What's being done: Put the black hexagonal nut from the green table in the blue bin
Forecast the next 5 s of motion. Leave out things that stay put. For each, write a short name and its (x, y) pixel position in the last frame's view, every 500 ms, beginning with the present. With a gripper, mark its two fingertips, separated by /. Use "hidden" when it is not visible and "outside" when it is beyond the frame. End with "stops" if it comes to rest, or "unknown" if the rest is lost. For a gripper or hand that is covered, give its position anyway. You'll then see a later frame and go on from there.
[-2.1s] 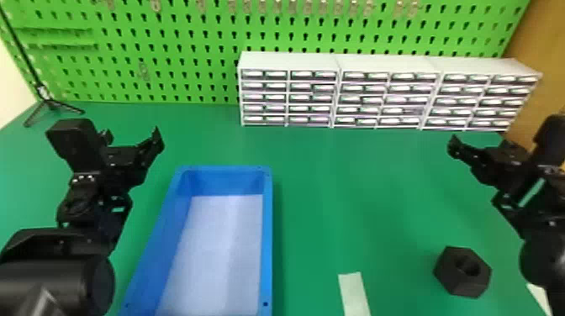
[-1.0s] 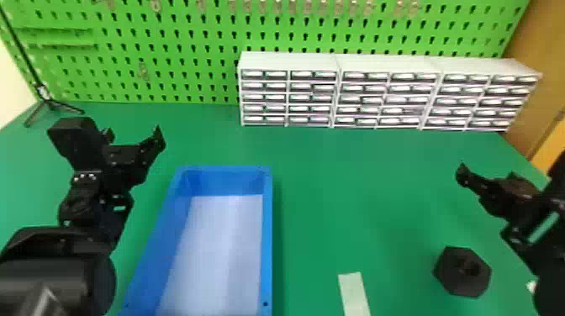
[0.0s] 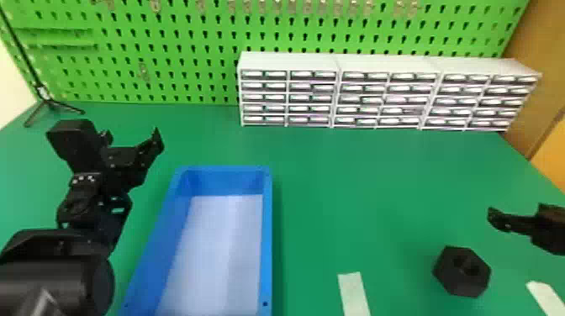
robot's left gripper: (108, 132)/(153, 129) (105, 130)/(150, 128) (103, 131)/(149, 129) (98, 132)/(144, 130) stops
robot's right gripper: (488, 211)/(534, 208) (506, 222)/(547, 206) (532, 249)/outside (518, 259)/(543, 229) (516, 268)/(539, 236) (517, 273)/(539, 241) (516, 273)/(538, 241) (514, 271)/(536, 240) (507, 270)/(529, 239) (484, 264)/(506, 234) (468, 259)/(491, 230)

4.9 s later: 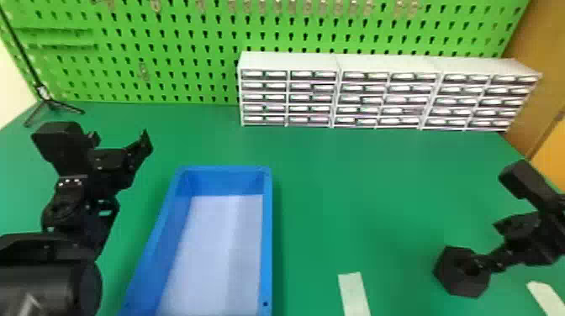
black hexagonal nut: (462, 271) (462, 271) (462, 271) (462, 271) (457, 267) (458, 259) (459, 259) (471, 230) (452, 182) (407, 153) (340, 148)
robot's right gripper: (470, 260)/(492, 231) (468, 265)/(491, 238) (464, 264)/(487, 237) (456, 262)/(480, 236) (448, 260)/(467, 239) (453, 254)/(459, 247) (455, 253)/(462, 246) (469, 223)/(475, 217) (462, 172)/(468, 166) (405, 146)/(411, 139) (338, 138)/(342, 131)

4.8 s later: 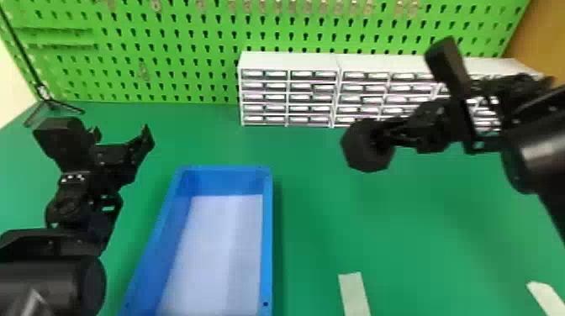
black hexagonal nut: (368, 145) (298, 152) (244, 178) (232, 190) (221, 202) (216, 207) (203, 213) (198, 209) (199, 201) stops
robot's right gripper: (366, 139)/(370, 132) (297, 145)/(301, 137) (242, 169)/(245, 160) (221, 187)/(224, 177) (213, 195)/(215, 184) (211, 195)/(213, 184) (212, 203)/(217, 173) (218, 207)/(225, 161) (219, 207)/(225, 161) (226, 186)/(236, 143) (254, 143)/(271, 108)

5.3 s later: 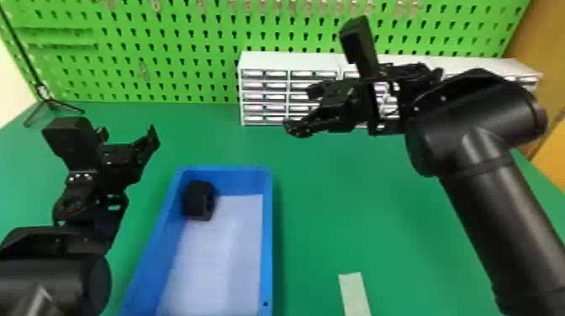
robot's left gripper: (104, 128)/(149, 126) (106, 128)/(150, 126) (107, 129)/(152, 126) (108, 129)/(153, 127) (111, 130)/(155, 128) (116, 135)/(159, 133) (118, 137)/(160, 134) stops
robot's right gripper: (281, 124)/(303, 95) (323, 118)/(352, 99) (341, 122)/(374, 110) (349, 128)/(386, 125) (353, 132)/(393, 131) (358, 139)/(398, 138) (359, 142)/(400, 143) stops

